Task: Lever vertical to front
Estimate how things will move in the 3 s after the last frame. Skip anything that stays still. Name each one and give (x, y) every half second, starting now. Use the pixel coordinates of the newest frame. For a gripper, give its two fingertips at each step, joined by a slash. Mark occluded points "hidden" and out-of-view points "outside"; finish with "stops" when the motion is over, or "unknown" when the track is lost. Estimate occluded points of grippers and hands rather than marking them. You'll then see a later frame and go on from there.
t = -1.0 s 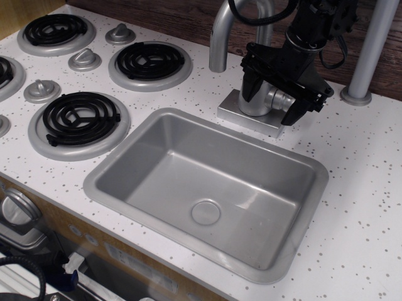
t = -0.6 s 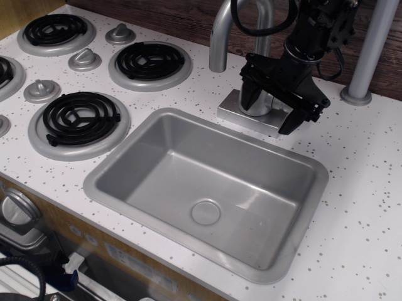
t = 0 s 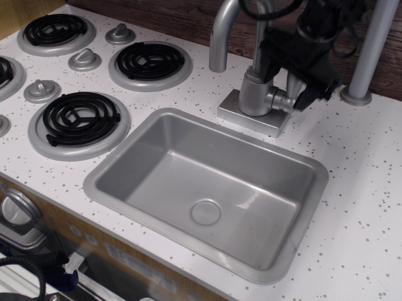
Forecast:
silver faucet lever: (294, 86) (293, 86) (291, 88) (285, 101) (281, 111) stops
black robot gripper: (264, 82)/(296, 109) (279, 67)/(305, 92) (281, 78)/(300, 92) (271, 101)/(291, 113) (266, 114)/(286, 125) (251, 115)/(281, 133) (242, 115)/(278, 138)

